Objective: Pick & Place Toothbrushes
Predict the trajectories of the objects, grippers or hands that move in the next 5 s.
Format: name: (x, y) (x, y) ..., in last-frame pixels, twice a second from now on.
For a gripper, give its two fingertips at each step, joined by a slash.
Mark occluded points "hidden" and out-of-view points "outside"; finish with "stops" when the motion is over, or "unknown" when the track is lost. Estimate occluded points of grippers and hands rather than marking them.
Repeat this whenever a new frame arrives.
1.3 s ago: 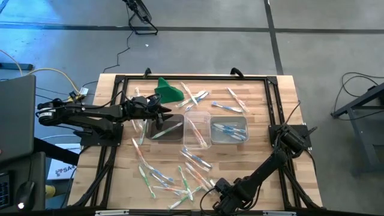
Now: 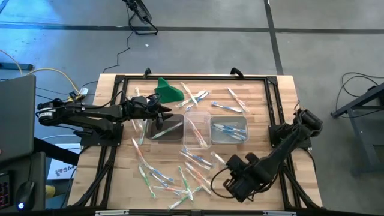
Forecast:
green wrapped toothbrush: (227, 165) (217, 144) (208, 123) (199, 102) (196, 101) (194, 100) (193, 100) stops
robot's left gripper: (172, 110)/(174, 115) (173, 107)/(175, 112) (173, 106)/(175, 111) (173, 106)/(175, 111) (174, 104)/(176, 109) (176, 99)/(177, 108) (183, 99)/(184, 108) (185, 100)/(185, 107) (185, 102)/(185, 105) stops
robot's right gripper: (233, 170)/(233, 170) (229, 146)/(229, 146) (215, 123)/(215, 123) (202, 108)/(202, 108) (198, 104)/(198, 104) (197, 105)/(197, 105) (196, 104)/(196, 104) (196, 104)/(196, 104) (196, 105)/(196, 104) (196, 105)/(196, 105) (197, 110)/(197, 105)

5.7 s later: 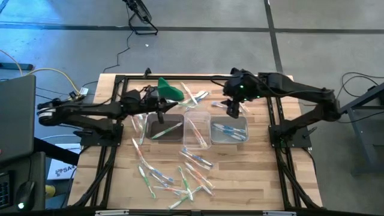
green wrapped toothbrush: (181, 104) (168, 116) (164, 123) (165, 126) (167, 126) (169, 125) (169, 126) stops
robot's left gripper: (177, 101)/(178, 102) (163, 108)/(163, 109) (161, 116)/(162, 117) (163, 119)/(164, 120) (162, 116)/(165, 122) (161, 110)/(163, 119) (161, 99)/(165, 106) (160, 108)/(160, 108) (153, 115)/(153, 115) (160, 115)/(160, 115) (169, 107)/(169, 107)
robot's right gripper: (221, 103)/(223, 96) (230, 105)/(232, 99) stops

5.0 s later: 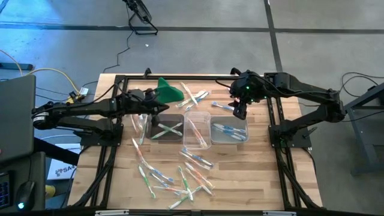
orange wrapped toothbrush: (238, 100) (238, 100) (238, 100) (238, 100) (238, 100) (238, 100) (238, 100) (238, 100) (238, 98) (238, 91) (227, 78)
robot's right gripper: (228, 105)/(230, 98) (221, 93)/(224, 87) (227, 85)/(231, 80) (231, 85)/(236, 82) (235, 95)/(239, 91) (234, 98)/(237, 94) (233, 100)/(237, 96) (235, 100)/(237, 98) (236, 99)/(236, 99) (235, 90)/(235, 89) (225, 77)/(225, 76)

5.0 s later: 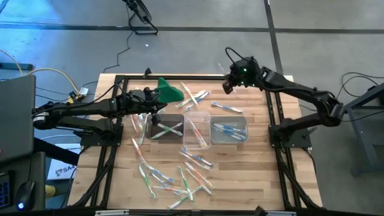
orange wrapped toothbrush: (227, 78) (214, 89) (204, 107) (195, 120) (194, 124) (194, 126) (193, 128) stops
robot's left gripper: (167, 104)/(167, 104) (167, 104)/(167, 104) (167, 104)/(167, 104) (166, 106)/(166, 106) (165, 107)/(165, 107) (165, 107)/(165, 107) (165, 107)/(165, 107) (164, 108)/(164, 108) (163, 108)/(163, 108) (164, 110)/(164, 110) (164, 116)/(164, 116)
robot's right gripper: (225, 77)/(225, 76) (212, 88)/(212, 87) (200, 106)/(200, 106) (192, 118)/(193, 117) (192, 122)/(192, 122) (192, 127)/(192, 127) (190, 129)/(193, 127) (190, 128)/(194, 126) (188, 138)/(189, 136) (189, 151)/(189, 150) (201, 137)/(201, 137)

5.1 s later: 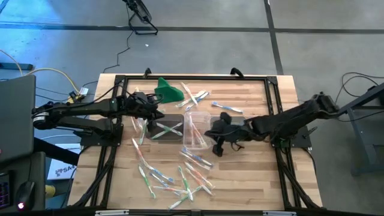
robot's left gripper: (164, 116)/(164, 116) (165, 116)/(165, 116) (164, 116)/(164, 116) (167, 108)/(167, 108) (168, 100)/(168, 100) (169, 96)/(169, 96) (161, 86)/(161, 86) (155, 80)/(155, 80) (151, 79)/(151, 79) stops
robot's right gripper: (205, 133)/(205, 133) (218, 124)/(218, 124) (217, 115)/(217, 115) (216, 108)/(216, 108) (220, 96)/(220, 96) (223, 90)/(223, 90) (223, 94)/(223, 94) (223, 97)/(223, 97) (221, 101)/(222, 98) (219, 104)/(220, 99) (220, 106)/(222, 101)

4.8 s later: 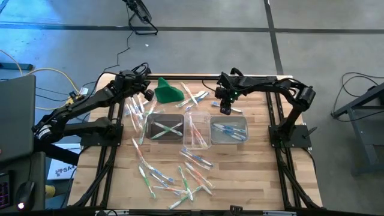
blue wrapped toothbrush: (227, 107) (227, 107) (227, 106) (224, 96) (221, 87) (229, 93) (234, 109) (232, 123) (230, 130) stops
robot's right gripper: (220, 107)/(221, 102) (222, 107)/(223, 102) (224, 107)/(224, 104) (221, 101)/(221, 101) (216, 87)/(216, 87) (228, 90)/(228, 90) (230, 111)/(230, 111) (235, 121)/(235, 121) (235, 131)/(235, 131) (231, 133)/(231, 132) (229, 132)/(228, 128)

